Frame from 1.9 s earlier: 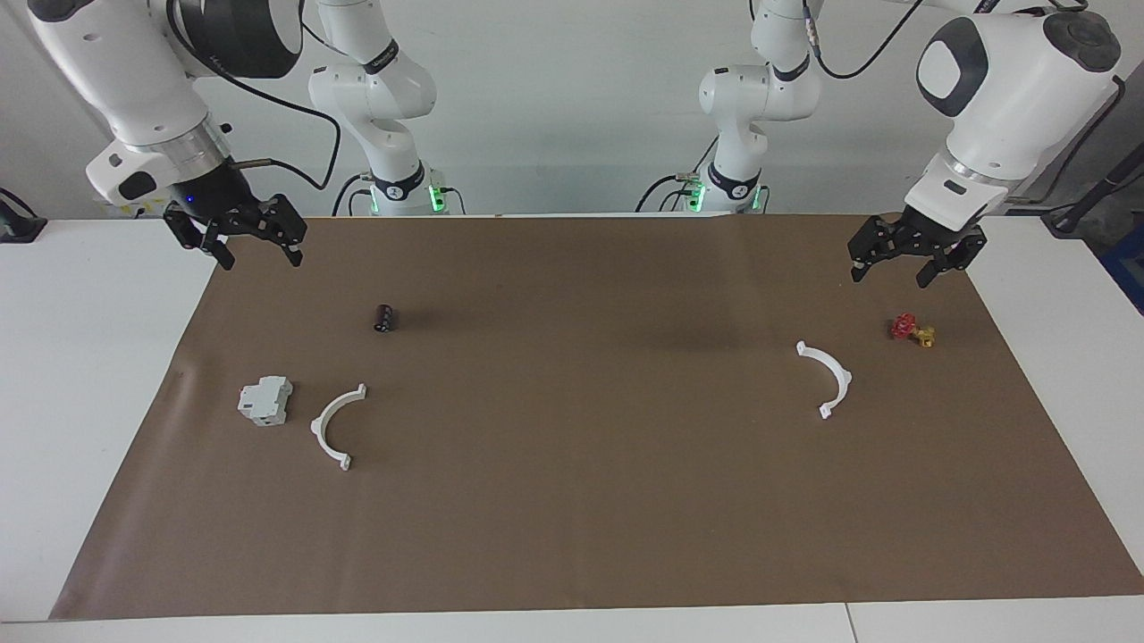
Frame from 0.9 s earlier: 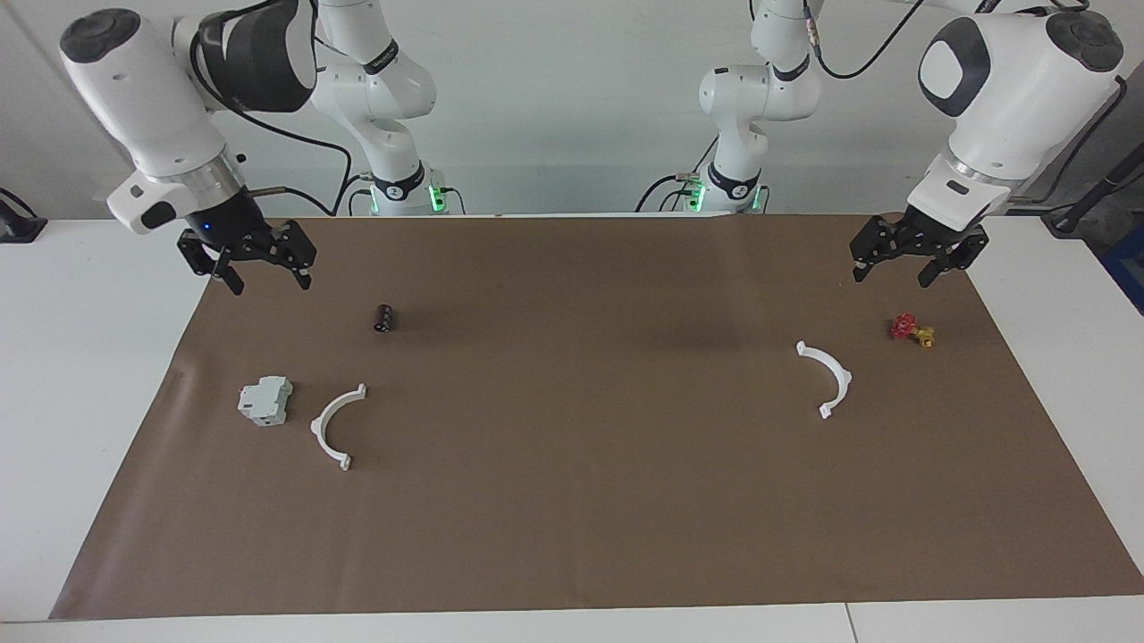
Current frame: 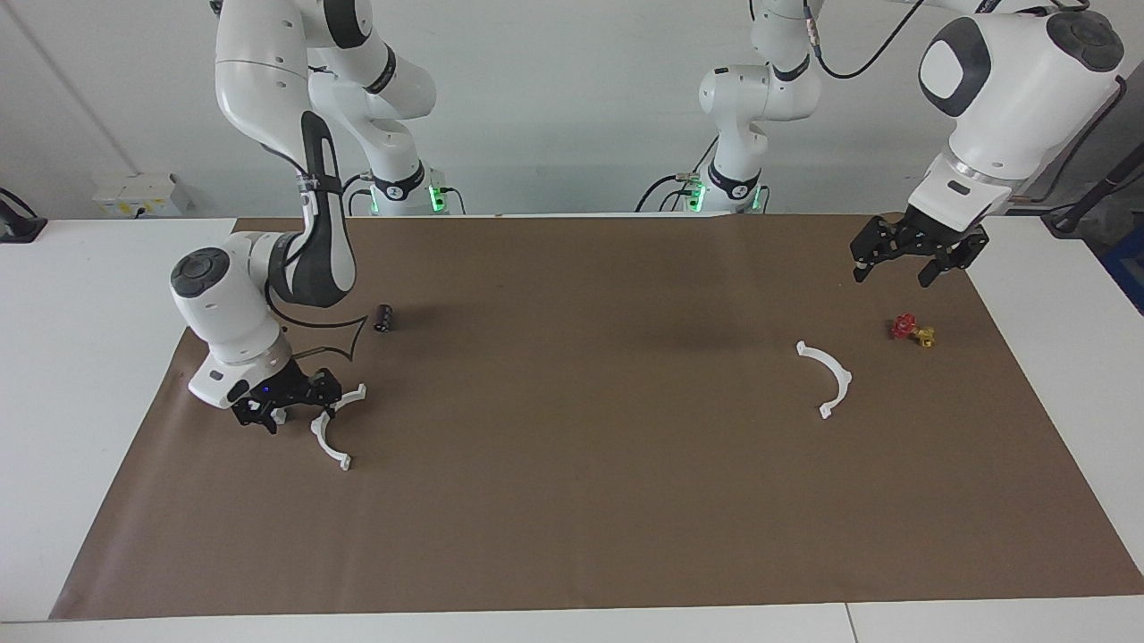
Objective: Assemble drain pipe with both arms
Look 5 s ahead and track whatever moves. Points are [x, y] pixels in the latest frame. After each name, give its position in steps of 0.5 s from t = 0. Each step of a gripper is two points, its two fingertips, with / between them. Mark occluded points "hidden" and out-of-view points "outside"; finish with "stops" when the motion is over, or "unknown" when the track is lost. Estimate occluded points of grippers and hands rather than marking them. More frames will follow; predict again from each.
white half-ring pipe clamp: [334, 425] [334, 425] [334, 425] [340, 421] [435, 405] [537, 375] [578, 377] [599, 383] stops
robot's right gripper: [274, 428]/[328, 414] [289, 431]/[336, 418] [302, 428]/[329, 421] [316, 427]/[327, 426] [413, 402]/[424, 404] [517, 370]/[528, 371] [570, 377]/[581, 379] [581, 384]/[591, 385] [585, 382]/[596, 383] [584, 380]/[607, 381] [559, 360]/[610, 361]

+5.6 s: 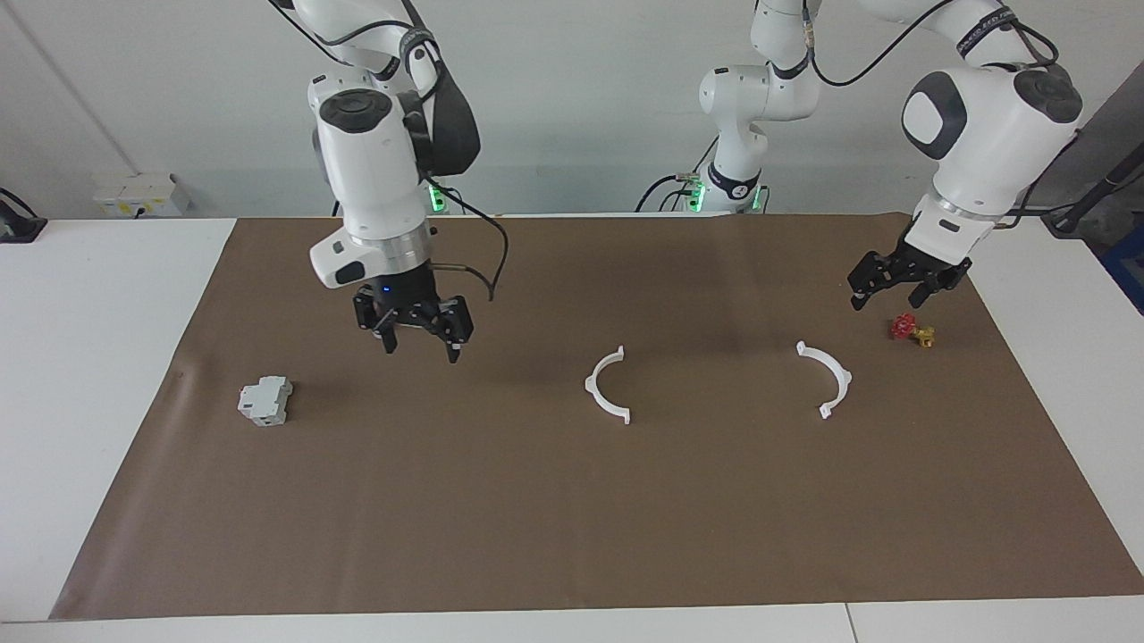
white half-ring pipe clamp: [828, 379] [828, 379] [828, 379] [828, 379] [828, 382] [822, 386] [784, 379] [730, 370] [702, 374] [662, 380] [655, 380]
robot's left gripper: [864, 304]/[918, 301] [854, 345]/[900, 338] [835, 378]/[876, 367] [833, 382]/[870, 369] [845, 382]/[856, 378] [839, 383]/[848, 380] [778, 373]/[788, 371] [737, 373]/[747, 372] [705, 379]/[715, 378] [672, 383]/[682, 383] [667, 384]/[677, 384]
robot's right gripper: [398, 349]/[456, 358] [269, 304]/[330, 312] [242, 254]/[306, 258] [215, 253]/[278, 258] [213, 253]/[277, 257] [221, 243]/[286, 246] [244, 236]/[311, 237] stops

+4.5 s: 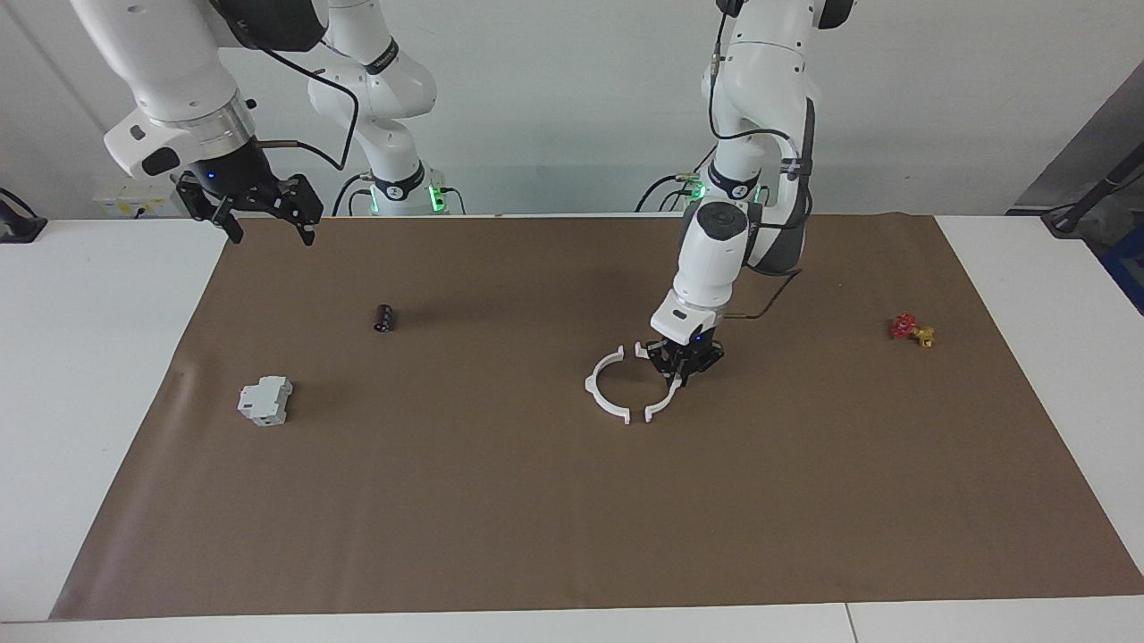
robot's left gripper: [671, 383]/[682, 383] [667, 384]/[677, 384] [666, 387]/[676, 387] [654, 383]/[664, 383] [654, 383]/[664, 383] [657, 385]/[668, 385] [657, 386]/[667, 386] [657, 387]/[667, 387] [656, 387]/[668, 387] [640, 383]/[686, 382] [642, 383]/[689, 381]

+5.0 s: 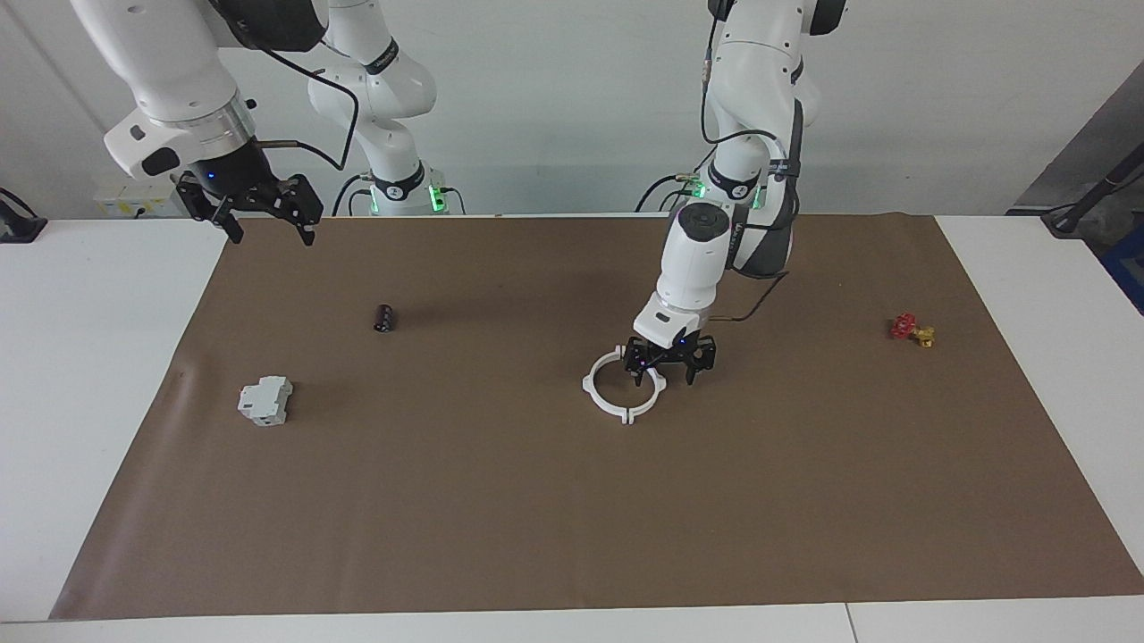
robot's left gripper: [642, 383]/[689, 381] [665, 379]/[713, 374] [750, 365]/[798, 355] [842, 323]/[891, 314] [888, 264]/[942, 259] [895, 251]/[951, 244] [875, 252]/[933, 245] [876, 248]/[934, 239] [891, 268]/[949, 257] [868, 284]/[925, 275] [871, 294]/[928, 286]

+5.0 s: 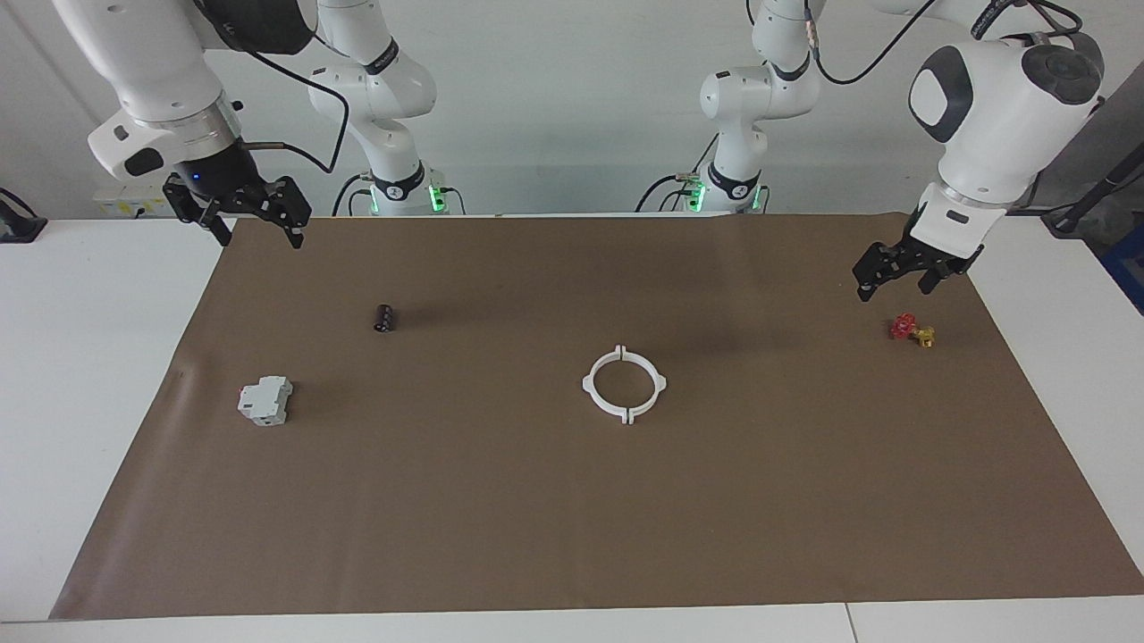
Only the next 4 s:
robot's left gripper: [871, 294]/[928, 286] [880, 273]/[939, 265] [879, 269]/[938, 261] [869, 273]/[928, 267] stops

